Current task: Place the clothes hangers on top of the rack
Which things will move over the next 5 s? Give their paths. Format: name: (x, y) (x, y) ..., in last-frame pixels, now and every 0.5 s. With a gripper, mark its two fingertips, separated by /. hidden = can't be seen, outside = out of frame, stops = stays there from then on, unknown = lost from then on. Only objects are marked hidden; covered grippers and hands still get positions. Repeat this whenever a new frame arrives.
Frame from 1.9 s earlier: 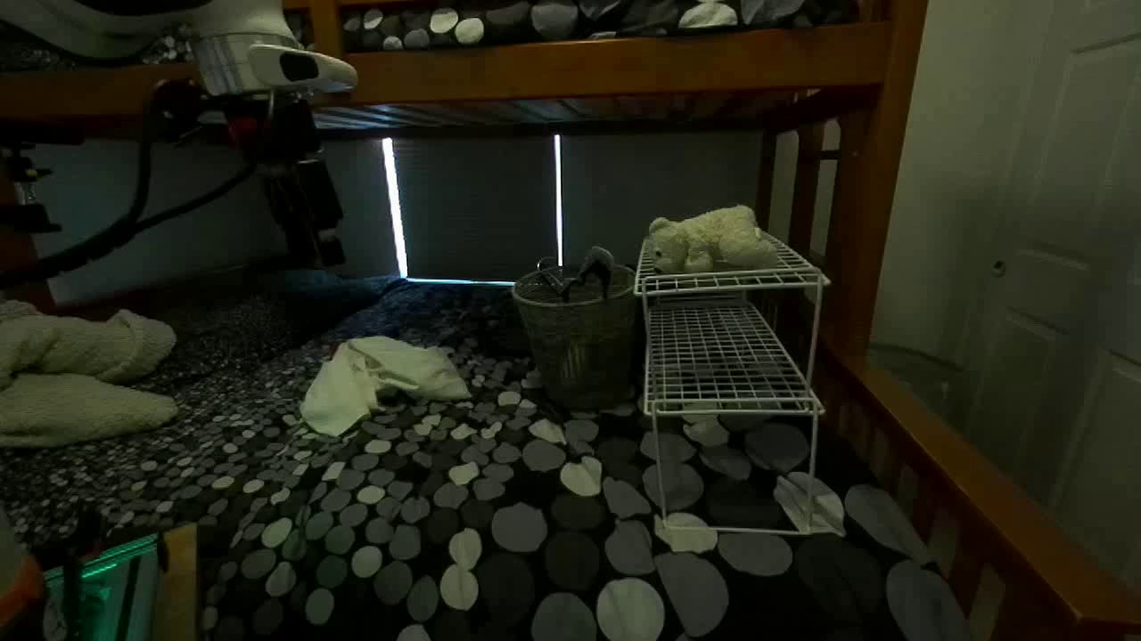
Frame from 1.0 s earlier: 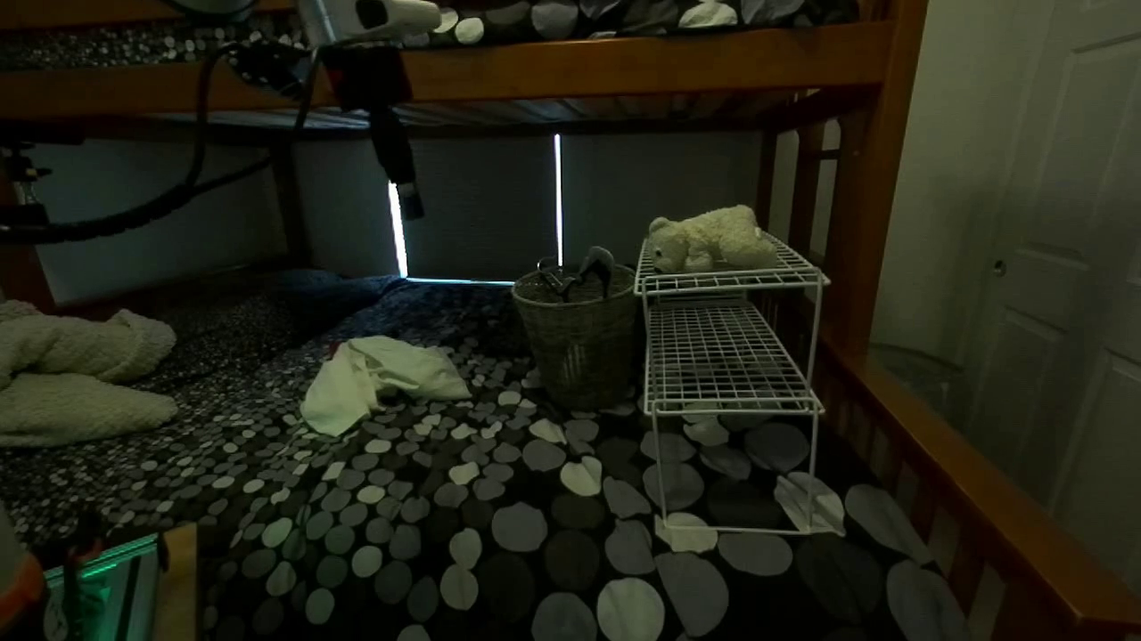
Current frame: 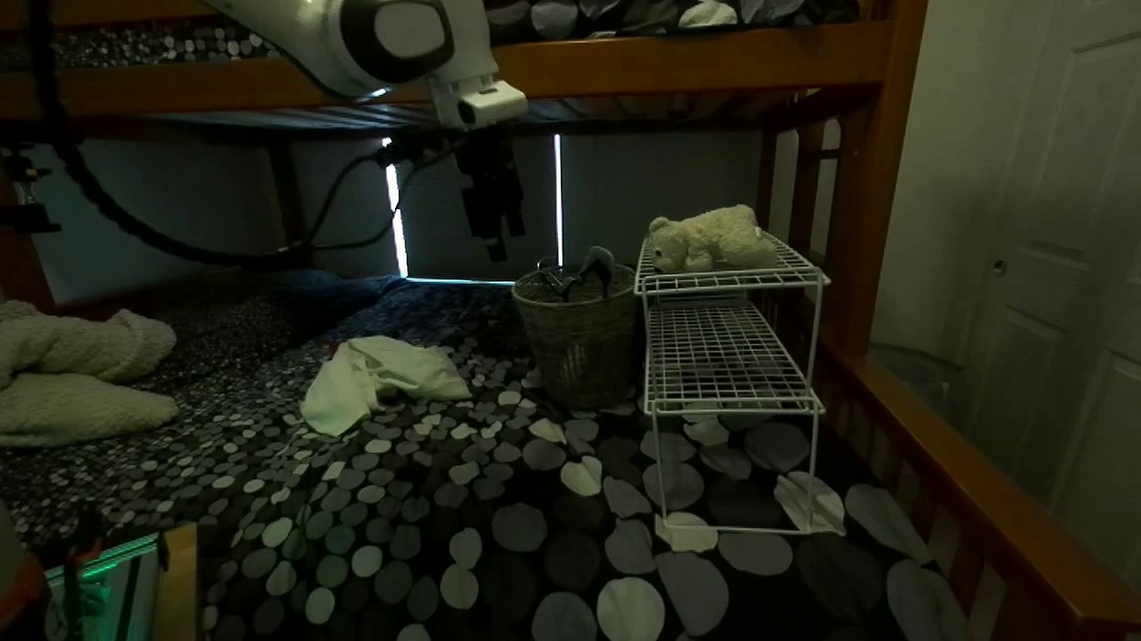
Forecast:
gripper: (504, 260)/(521, 237) (556, 249)/(565, 221) (569, 236)/(577, 204) (592, 234)/(605, 196) (581, 277)/(600, 241) (580, 275)/(598, 242) (568, 271)/(575, 260) (582, 261)/(587, 254) (579, 252)/(592, 231) (594, 265)/(619, 230) (604, 277)/(627, 251)

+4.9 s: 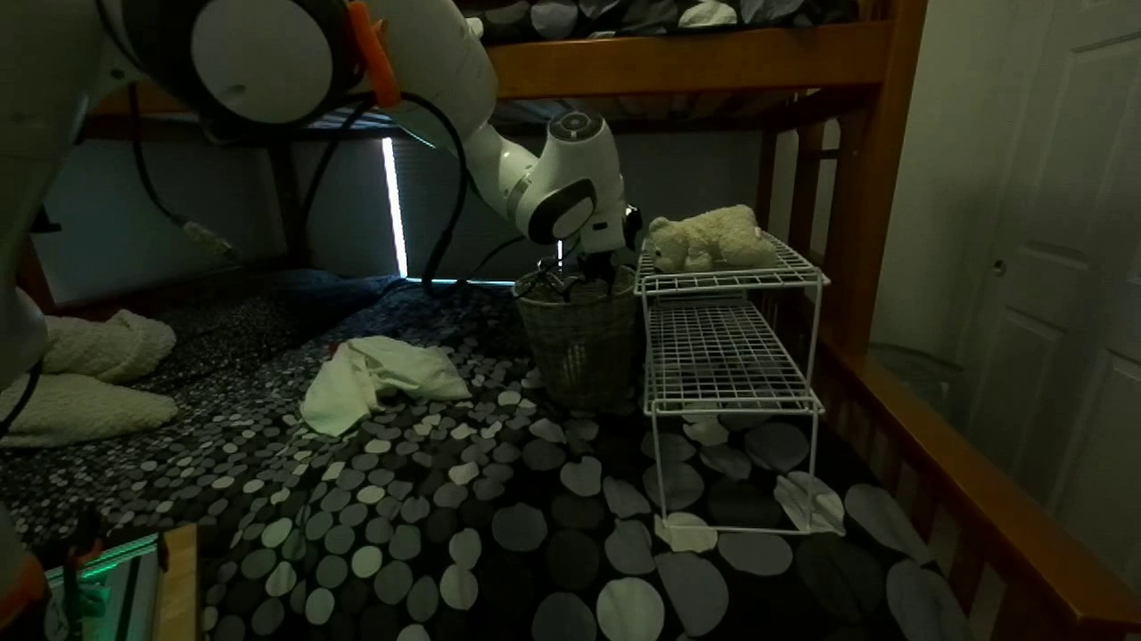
dark grey clothes hangers: (585, 306) (585, 305) (585, 304) (585, 304) (585, 304) (585, 304) (585, 304) (584, 305) (583, 306) (582, 303) (580, 273)
gripper: (604, 278)/(629, 249) (582, 254)/(591, 245) (568, 197)/(568, 196) (570, 242)/(582, 225) (584, 266)/(600, 233) (591, 274)/(610, 241) (589, 257)/(608, 227) (595, 270)/(617, 243) (609, 285)/(623, 270) (598, 263)/(600, 261) (595, 243)/(597, 241)

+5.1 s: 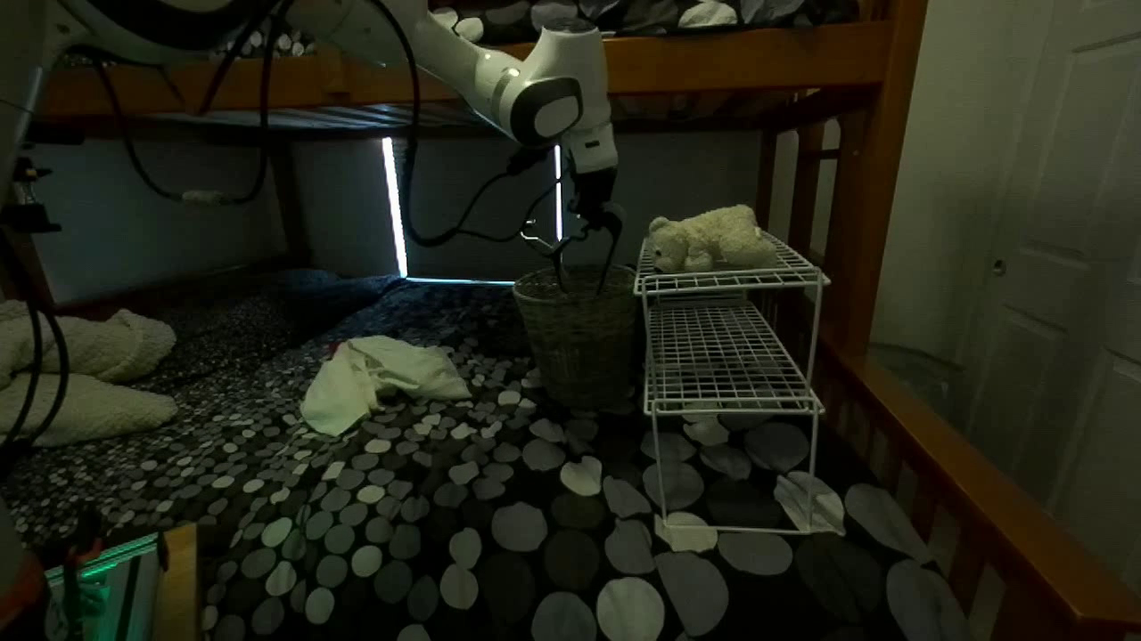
dark grey clothes hangers: (579, 264) (566, 215) (582, 175) (623, 167) (668, 164) (692, 167) (694, 177) (695, 187) (701, 205) (704, 223) (703, 242)
gripper: (597, 229)/(599, 227) (577, 186)/(579, 183) (575, 148)/(577, 144) (585, 104)/(586, 99) (637, 162)/(638, 157) (646, 110)/(646, 104) (657, 127)/(656, 122) (657, 159)/(657, 155) (668, 190)/(669, 186) (671, 219)/(675, 197) (642, 236)/(664, 192)

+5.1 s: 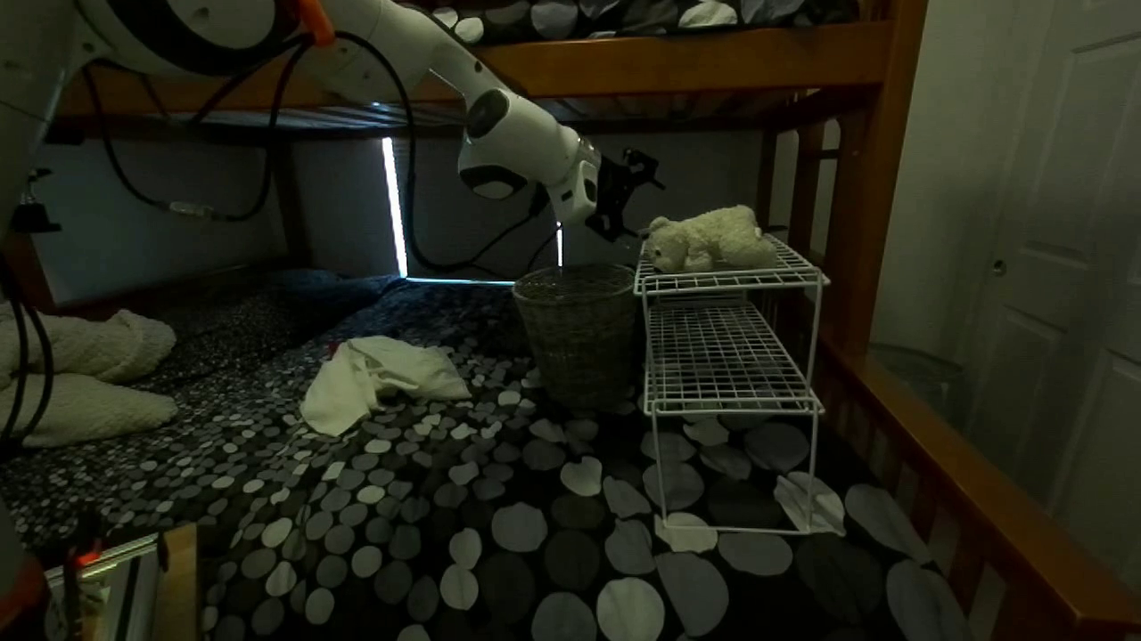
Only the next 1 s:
gripper: (636, 232)/(660, 188) (580, 190)/(607, 151) (523, 213)/(545, 174)

